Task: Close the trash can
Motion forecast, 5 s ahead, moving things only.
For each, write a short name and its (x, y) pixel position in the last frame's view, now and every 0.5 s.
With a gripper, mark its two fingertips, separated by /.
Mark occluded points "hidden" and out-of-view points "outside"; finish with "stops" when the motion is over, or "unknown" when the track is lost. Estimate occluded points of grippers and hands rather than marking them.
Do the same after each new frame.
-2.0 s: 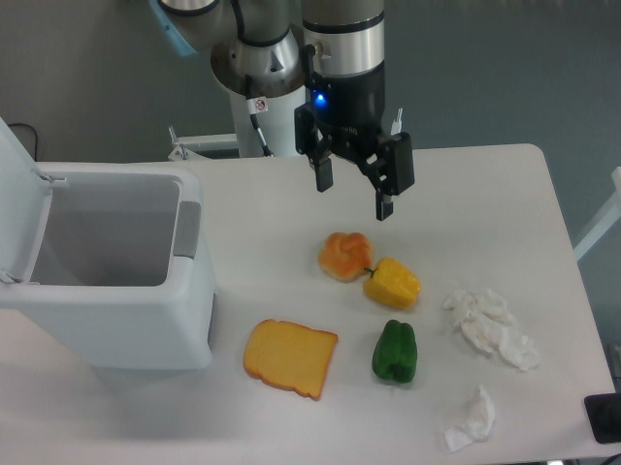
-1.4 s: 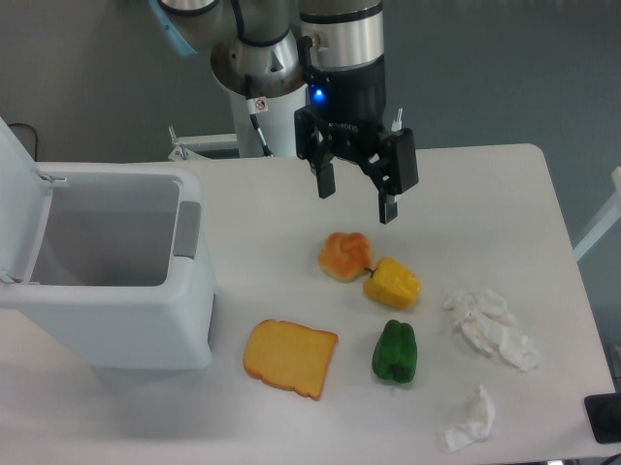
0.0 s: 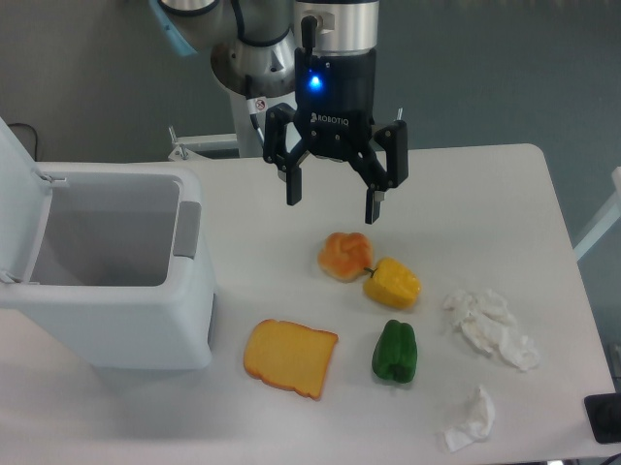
gripper: (367, 219)/(296, 202) (363, 205)/(286, 193) (333, 198)/(251, 188) (250, 156)/(157, 135) (134, 121)/(38, 82) (23, 100)/outside outside outside outside outside outside

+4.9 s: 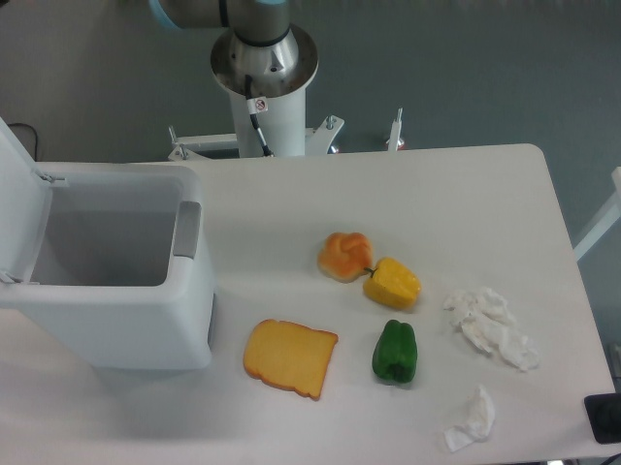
white trash can lid: (16, 201) (16, 201) (16, 201) (17, 197) (20, 192) (27, 192) (45, 204) (64, 216) (76, 222) (84, 225) (87, 227)
gripper: outside outside outside outside outside outside (37, 191)/outside (90, 208)/(13, 169) (111, 216)/(38, 181) (138, 222)/(65, 192) (148, 225)/(78, 196)

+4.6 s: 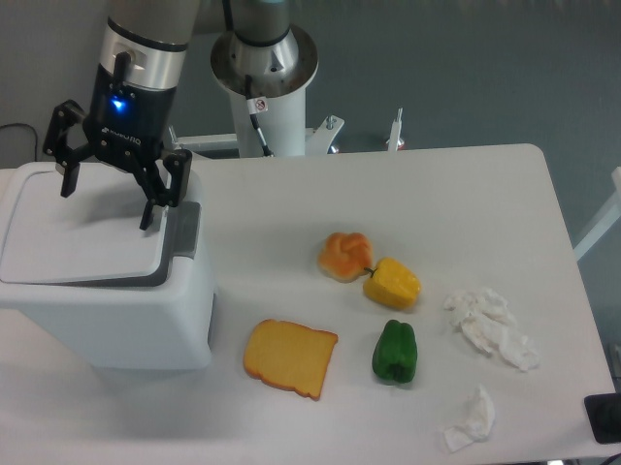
gripper: (144, 224)/(72, 195) (149, 225)/(79, 197) (147, 224)/(78, 196) (147, 225)/(79, 197) (147, 225)/(79, 197) (149, 227)/(80, 199) (153, 229)/(84, 202) (154, 226)/(82, 197) (232, 218)/(152, 192) (359, 214)/(281, 194) (461, 200)/(388, 185)

